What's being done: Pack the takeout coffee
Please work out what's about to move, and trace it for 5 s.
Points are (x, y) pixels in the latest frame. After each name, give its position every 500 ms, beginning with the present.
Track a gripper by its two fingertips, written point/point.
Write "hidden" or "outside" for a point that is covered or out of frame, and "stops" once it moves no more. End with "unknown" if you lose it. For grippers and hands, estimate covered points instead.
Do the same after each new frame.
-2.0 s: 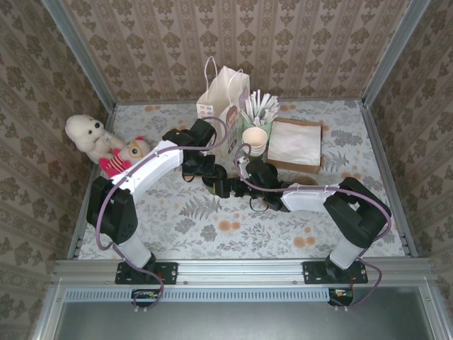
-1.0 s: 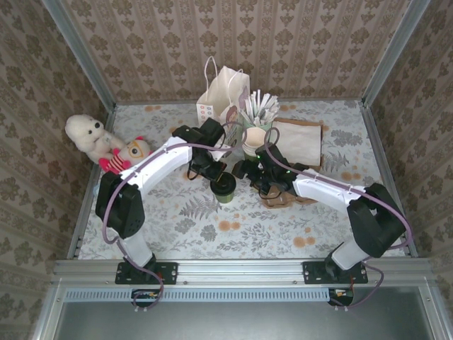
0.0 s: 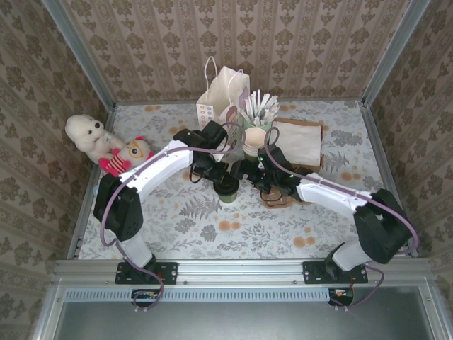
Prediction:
robot's left gripper: (218, 179)/(218, 179) (219, 177)/(219, 177) (220, 177)/(220, 177) (221, 177)/(221, 177) (221, 177)/(221, 177) (220, 176)/(222, 177) (223, 170)/(228, 170) (187, 175)/(206, 170) (183, 183)/(206, 175) (187, 184)/(209, 175) (188, 186)/(210, 177)
robot's right gripper: (233, 172)/(251, 182) (231, 180)/(246, 185) (230, 180)/(243, 185) (230, 179)/(243, 184) (234, 179)/(242, 183) (233, 179)/(242, 183) (233, 179)/(242, 182) (232, 181)/(249, 186) (228, 175)/(250, 180) (222, 178)/(246, 178) (221, 178)/(243, 178)

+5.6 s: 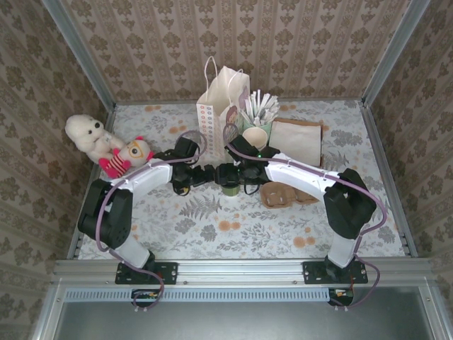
green coffee cup with black lid: (229, 181) (229, 181) (233, 186) (252, 179) (272, 172) (307, 160) (337, 143) (339, 135) stops
robot's left gripper: (190, 188)/(212, 180) (191, 190)/(213, 182) (186, 181)/(208, 173) (188, 183)/(210, 175) (192, 183)/(214, 175) (189, 178)/(211, 170) (180, 172)/(202, 163) (175, 170)/(197, 160) stops
robot's right gripper: (220, 180)/(242, 180) (220, 180)/(239, 180) (225, 185)/(242, 184) (237, 202)/(254, 200) (260, 193)/(277, 194) (303, 154)/(319, 162) (338, 135)/(353, 145) (332, 128)/(346, 138) (328, 127)/(344, 139) (328, 124)/(346, 138) (335, 123)/(356, 138)

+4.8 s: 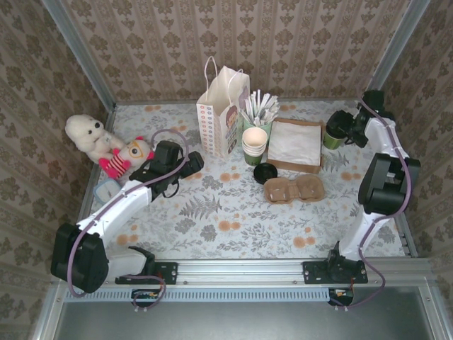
white printed paper bag: (223, 113) (223, 113) (223, 113) (223, 113) (223, 113) (223, 113) (221, 113) (206, 132) (201, 150) (212, 168) (225, 177)
robot's left gripper: (175, 170)/(197, 160) (177, 155)/(197, 142) (189, 133)/(210, 118) (195, 130)/(213, 111) (201, 129)/(218, 110) (200, 126)/(217, 110) (206, 115)/(207, 114) (184, 124)/(184, 124) (168, 153)/(168, 153) (180, 164)/(180, 164) (188, 168)/(188, 168)
robot's right gripper: (332, 125)/(351, 139) (319, 127)/(341, 140) (295, 131)/(316, 140) (291, 135)/(312, 143) (290, 141)/(312, 147) (288, 168)/(310, 175) (292, 182)/(315, 190) (291, 189)/(315, 196) (293, 184)/(318, 191) (295, 180)/(321, 186) (293, 182)/(318, 187)

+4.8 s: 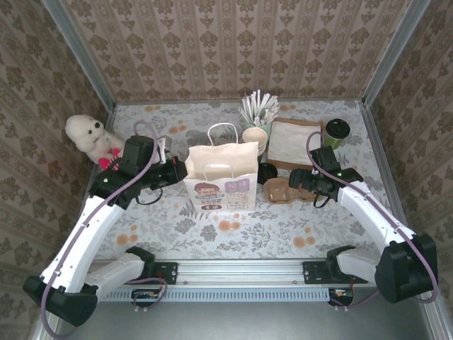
brown cardboard cup carrier: (294, 189) (294, 189) (294, 189) (294, 189) (294, 189) (294, 189) (298, 187) (303, 185) (307, 182) (310, 178) (311, 171)
robot's left gripper: (186, 169)/(186, 169) (192, 171)/(199, 168) (169, 160)/(193, 156) (152, 155)/(179, 149) (152, 158)/(177, 149) (153, 159)/(177, 150) (152, 158)/(176, 149) (155, 148)/(179, 139) (200, 96)/(218, 108) (224, 114)/(231, 134) (217, 111)/(224, 131)
robot's right gripper: (295, 181)/(320, 186) (290, 185)/(315, 189) (285, 187)/(305, 188) (284, 193)/(302, 193) (286, 194)/(301, 194) (285, 192)/(301, 192) (287, 192)/(300, 192) (296, 191)/(305, 191) (304, 177)/(313, 178) (309, 176)/(318, 178) (310, 170)/(319, 171)

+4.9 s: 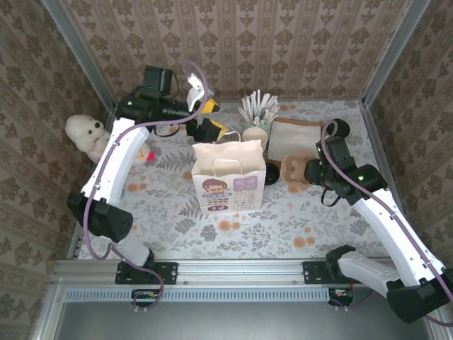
brown cardboard cup carrier: (311, 171) (311, 172) (310, 177) (302, 172) (274, 142) (253, 130) (242, 143) (238, 152) stops
robot's left gripper: (219, 110)/(226, 130) (221, 119)/(225, 142) (217, 118)/(220, 143) (225, 121)/(227, 131) (227, 122)/(227, 122) (229, 123)/(229, 123) (225, 120)/(225, 120) (224, 117)/(224, 117) (202, 114)/(216, 120) (200, 141)/(208, 166) (215, 146)/(220, 167)
robot's right gripper: (310, 170)/(319, 171) (310, 170)/(319, 172) (308, 177)/(317, 179) (306, 176)/(314, 178) (288, 136)/(296, 138) (238, 127)/(243, 130) (236, 142)/(241, 146) (236, 155)/(243, 159) stops

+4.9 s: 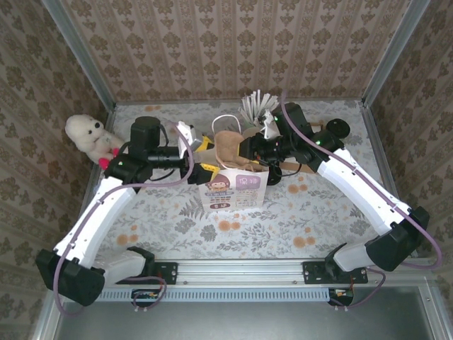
white printed paper bag: (231, 176) (233, 176) (236, 177) (241, 176) (243, 173) (243, 173) (243, 174) (244, 176) (240, 177) stops
brown cardboard cup carrier: (239, 152) (240, 151) (244, 148) (246, 150) (244, 155) (241, 160) (241, 166) (239, 172) stops
black plastic lid: (270, 174) (270, 174) (273, 175) (276, 176) (281, 177) stops
robot's left gripper: (213, 147)/(219, 169) (222, 153)/(223, 164) (218, 163)/(219, 168) (230, 175)/(229, 185) (213, 150)/(217, 178) (216, 104)/(230, 120) (239, 112)/(241, 115) (227, 118)/(227, 118) (217, 116)/(227, 118) (213, 152)/(220, 177) (234, 179)/(234, 179)
robot's right gripper: (238, 154)/(244, 157) (240, 152)/(247, 155) (245, 151)/(251, 154) (247, 151)/(253, 155) (248, 158)/(255, 161) (243, 157)/(251, 159) (245, 163)/(253, 164) (241, 172)/(249, 172) (236, 173)/(244, 172) stops

